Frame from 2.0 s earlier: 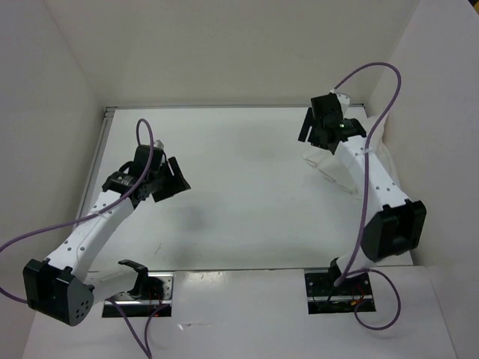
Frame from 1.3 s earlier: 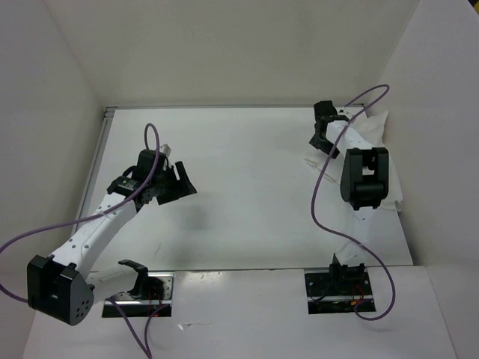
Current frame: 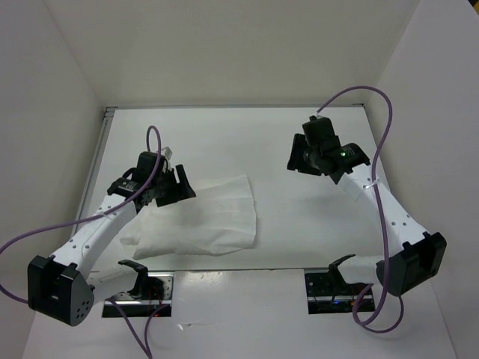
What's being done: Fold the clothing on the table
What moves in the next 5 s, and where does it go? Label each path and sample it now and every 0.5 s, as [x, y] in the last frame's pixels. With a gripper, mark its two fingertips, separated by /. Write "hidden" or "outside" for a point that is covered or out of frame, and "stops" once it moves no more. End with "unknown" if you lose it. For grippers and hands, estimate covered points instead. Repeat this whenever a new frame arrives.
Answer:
white pleated skirt: [196, 219] [196, 219] [213, 219] [234, 218] [249, 218] [249, 218] [249, 218] [248, 213] [245, 168] [251, 204] [258, 193]
robot's left gripper: [177, 199]/[194, 194] [156, 193]/[174, 185] [159, 211]/[176, 207] [214, 196]/[230, 195] [200, 156]/[221, 153] [182, 182]/[203, 176] [180, 187]/[201, 181] [180, 189]/[201, 183] [174, 188]/[193, 180] [169, 184]/[188, 174] [171, 188]/[190, 177]
robot's right gripper: [288, 165]/[302, 168] [211, 184]/[223, 179] [212, 186]/[223, 181] [242, 173]/[255, 170] [247, 168]/[258, 165] [230, 168]/[238, 163] [219, 185]/[225, 180] [225, 177]/[225, 177] [240, 127]/[240, 127] [238, 153]/[238, 153] [264, 127]/[264, 127]

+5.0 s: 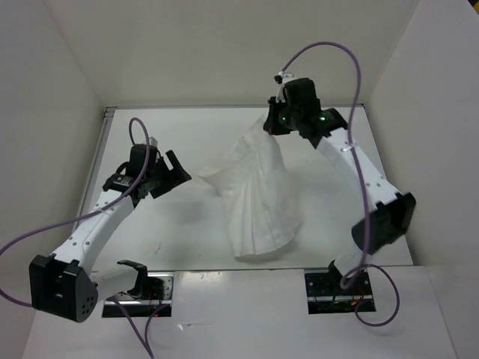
white pleated skirt: [257, 193] [266, 186] [266, 186] [266, 186] [270, 186] [272, 195] [264, 197] [251, 199] [242, 199] stops
robot's left gripper: [171, 188]/[190, 177] [184, 181]/[202, 173] [199, 166]/[205, 163] [205, 163]/[210, 161] [217, 155]/[217, 155] [213, 177]/[213, 177] [198, 184]/[198, 184] [199, 163]/[199, 163] [192, 156]/[192, 156] stops
robot's right gripper: [264, 127]/[264, 127] [272, 127]/[283, 128] [263, 145]/[275, 145] [267, 143]/[280, 143] [272, 149]/[285, 149] [286, 148]/[297, 149] [294, 162]/[294, 162] [288, 194]/[288, 194] [275, 176]/[282, 177] [271, 163]/[276, 163] [272, 153]/[276, 152]

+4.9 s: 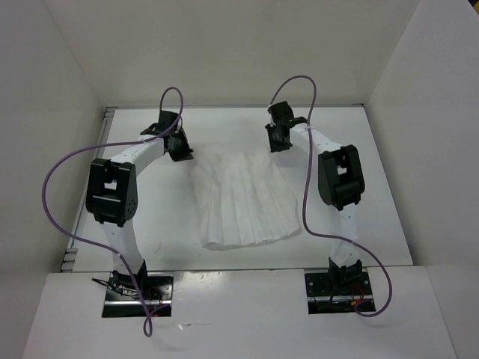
white pleated skirt: [242, 199] [242, 200] [242, 200] [242, 200] [242, 200] [242, 200] [241, 185] [243, 144] [246, 126] [250, 140] [241, 126]
robot's left gripper: [191, 158]/[191, 158] [190, 160]/[190, 160] [190, 162]/[190, 162] [189, 162]/[189, 162] [188, 163]/[188, 163] [189, 163]/[189, 163] [185, 146]/[185, 146] [187, 119]/[187, 119] [181, 82]/[181, 82] [184, 124]/[184, 124] [186, 82]/[186, 82]
robot's right gripper: [273, 151]/[277, 151] [269, 158]/[272, 158] [273, 154]/[277, 153] [269, 158]/[272, 157] [269, 162]/[273, 161] [262, 161]/[262, 161] [279, 138]/[279, 138] [285, 124]/[285, 124] [301, 86]/[301, 86] [298, 116]/[298, 116] [292, 92]/[292, 92]

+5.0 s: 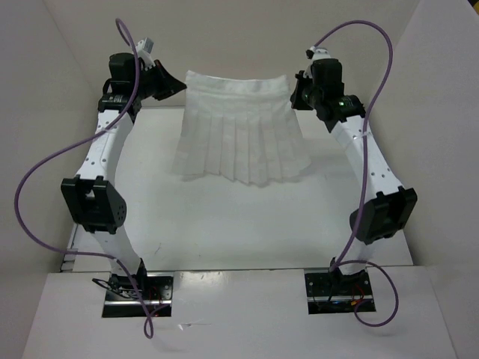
white pleated skirt: [241, 129] [244, 103] [242, 163] [240, 189] [237, 179] [232, 167] [229, 162] [229, 162] [234, 170] [241, 179] [241, 179]
robot's left gripper: [185, 85]/[185, 85] [187, 76]/[187, 76] [194, 171]/[194, 171] [193, 171]/[193, 171] [192, 156]/[192, 156] [189, 153]/[189, 153] [176, 162]/[183, 157] [209, 159]/[209, 159] [207, 176]/[207, 176] [206, 171]/[206, 171] [200, 170]/[200, 170]
robot's right gripper: [292, 98]/[292, 98] [295, 87]/[295, 87] [286, 177]/[286, 177] [285, 180]/[285, 180] [285, 168]/[285, 168] [277, 140]/[277, 140] [274, 133]/[284, 135] [271, 137]/[271, 137] [272, 168]/[272, 168] [276, 176]/[289, 180] [285, 192]/[302, 201]

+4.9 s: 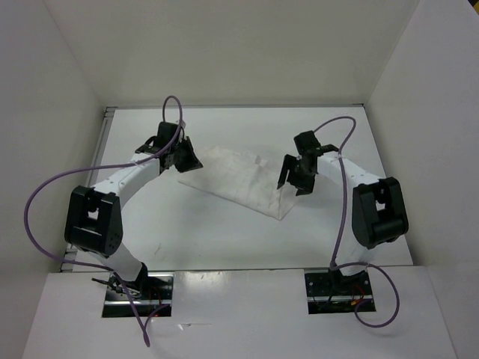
white pleated skirt: [241, 179] [241, 179] [239, 178] [240, 178] [243, 178] [240, 174] [233, 169] [227, 170] [220, 169] [211, 167] [206, 165]
robot's left gripper: [202, 166]/[202, 166] [197, 170]/[197, 170] [205, 174]/[205, 174] [191, 169]/[191, 169] [186, 171]/[186, 171] [198, 178]/[198, 178] [202, 184]/[202, 184] [201, 184]/[201, 184] [199, 184]/[199, 184] [181, 161]/[181, 161] [203, 146]/[203, 146]
robot's right gripper: [279, 187]/[296, 193] [282, 188]/[296, 199] [278, 193]/[278, 194] [284, 189]/[284, 189] [291, 189]/[291, 189] [285, 158]/[285, 158] [234, 150]/[234, 150] [210, 161]/[210, 161] [198, 158]/[198, 158] [184, 163]/[190, 165] [224, 114]/[231, 115]

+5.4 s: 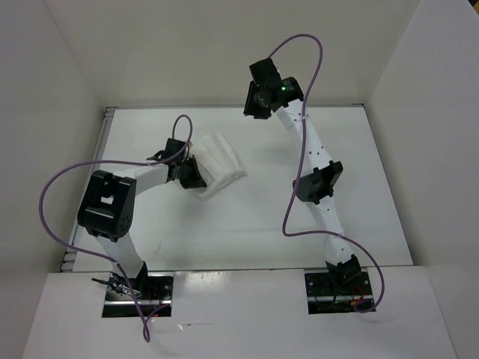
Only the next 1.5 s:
robot's left gripper: [206, 185]/[206, 185] [200, 186]/[200, 186] [171, 170]/[186, 167] [165, 192]/[181, 187]
robot's right gripper: [246, 115]/[253, 117] [258, 110]/[268, 112] [279, 153]/[300, 154] [270, 183]/[290, 186]

